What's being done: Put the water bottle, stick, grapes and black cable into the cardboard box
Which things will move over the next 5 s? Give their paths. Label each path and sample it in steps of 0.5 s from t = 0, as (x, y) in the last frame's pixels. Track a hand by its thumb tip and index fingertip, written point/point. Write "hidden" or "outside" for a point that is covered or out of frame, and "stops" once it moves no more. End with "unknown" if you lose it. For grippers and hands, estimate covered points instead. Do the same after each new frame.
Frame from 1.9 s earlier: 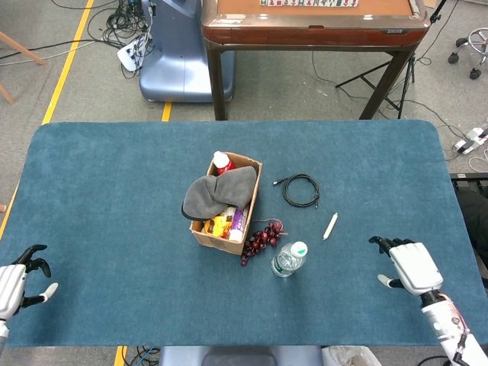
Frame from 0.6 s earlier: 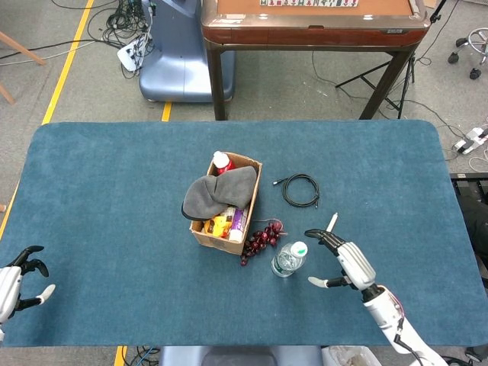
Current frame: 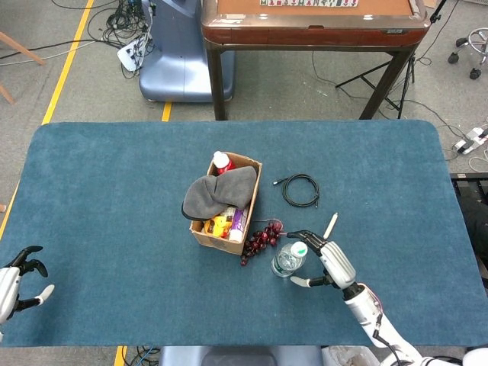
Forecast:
clear water bottle: (289, 259) (289, 259) (293, 262) (294, 249) (271, 224) (244, 214) (217, 210) (200, 222) stops
right robot hand: (291, 278)/(287, 235) (281, 274)/(280, 241) (283, 274)/(285, 248) (280, 263)/(284, 235) (264, 241)/(260, 209) (240, 231)/(230, 196) (214, 224)/(199, 187) (222, 222)/(208, 167) (278, 220)/(264, 186) (324, 230)/(315, 212) (339, 234)/(330, 222)

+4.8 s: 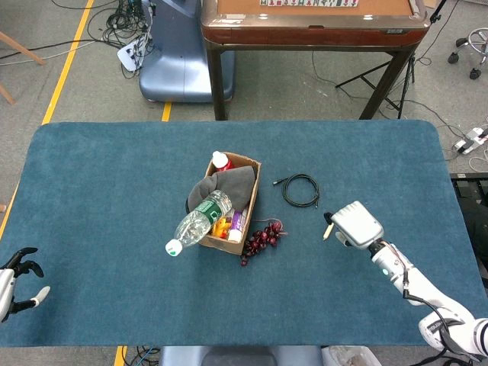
pale wooden stick: (330, 226) (330, 226) (330, 226) (330, 226) (330, 226) (330, 226) (331, 226) (331, 222) (314, 208) (270, 202) (237, 216)
right robot hand: (336, 233)/(329, 222) (342, 235)/(332, 223) (338, 233)/(328, 220) (335, 233)/(325, 220) (332, 233)/(322, 220) (330, 233)/(320, 221) (330, 232)/(325, 224) (329, 228)/(324, 220) (311, 215)/(306, 205) (266, 209)/(260, 199) (234, 218)/(220, 204)

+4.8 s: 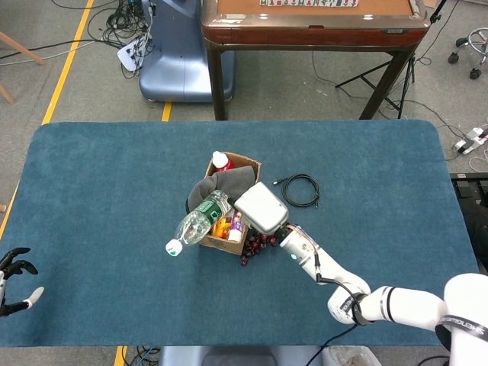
pale wooden stick: (242, 209) (230, 226) stops
bunch of red grapes: (262, 240) (262, 240) (262, 240) (262, 240) (262, 240) (262, 240) (260, 242) (258, 242) (259, 240) (273, 236) (292, 226)
left robot hand: (43, 287)/(30, 249) (39, 287)/(25, 249) (40, 286)/(26, 249) (39, 286)/(25, 248) (38, 286)/(23, 248) (36, 286)/(21, 248) (33, 286)/(18, 249) (34, 287)/(20, 249) (35, 287)/(20, 249) (36, 287)/(22, 251) (37, 287)/(24, 252)
right robot hand: (239, 215)/(231, 204) (228, 223)/(209, 204) (269, 227)/(251, 204) (292, 238)/(275, 214) (281, 243)/(264, 220) (272, 242)/(257, 223) (268, 238)/(259, 227) (270, 234)/(262, 227) (276, 231)/(270, 223) (294, 226)/(289, 217) (307, 218)/(303, 209)

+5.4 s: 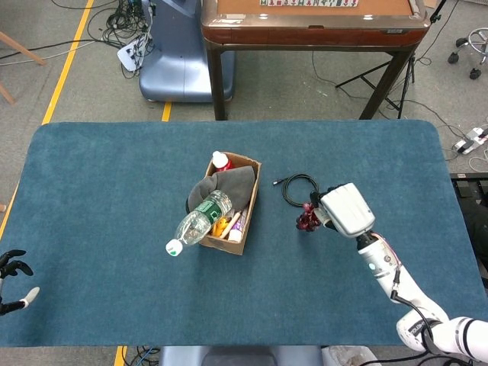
bunch of red grapes: (309, 217) (281, 204) (254, 185) (237, 194) (235, 217) (233, 224) stops
right robot hand: (315, 211)/(313, 202) (290, 190)/(288, 181) (257, 171)/(256, 162) (238, 175)/(235, 164) (250, 186)/(238, 162) (284, 187)/(263, 144) (334, 197)/(321, 167) (337, 208)/(325, 182) (322, 213)/(311, 190) (313, 212)/(305, 191) (308, 210)/(302, 191)

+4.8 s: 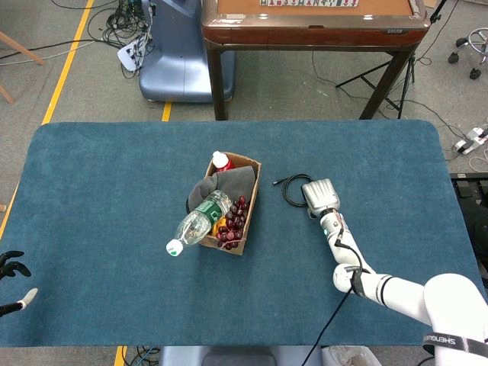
coiled black cable: (300, 190) (300, 190) (299, 189) (303, 189) (302, 185) (300, 175) (295, 157) (266, 157) (235, 175) (228, 185) (228, 185)
right robot hand: (309, 210)/(303, 191) (307, 209)/(302, 191) (307, 208)/(304, 194) (310, 205)/(307, 196) (311, 198)/(309, 189) (311, 185)/(309, 176) (308, 169)/(306, 160) (280, 170)/(278, 160) (250, 194)/(243, 178) (251, 216)/(227, 170) (319, 213)/(304, 177)

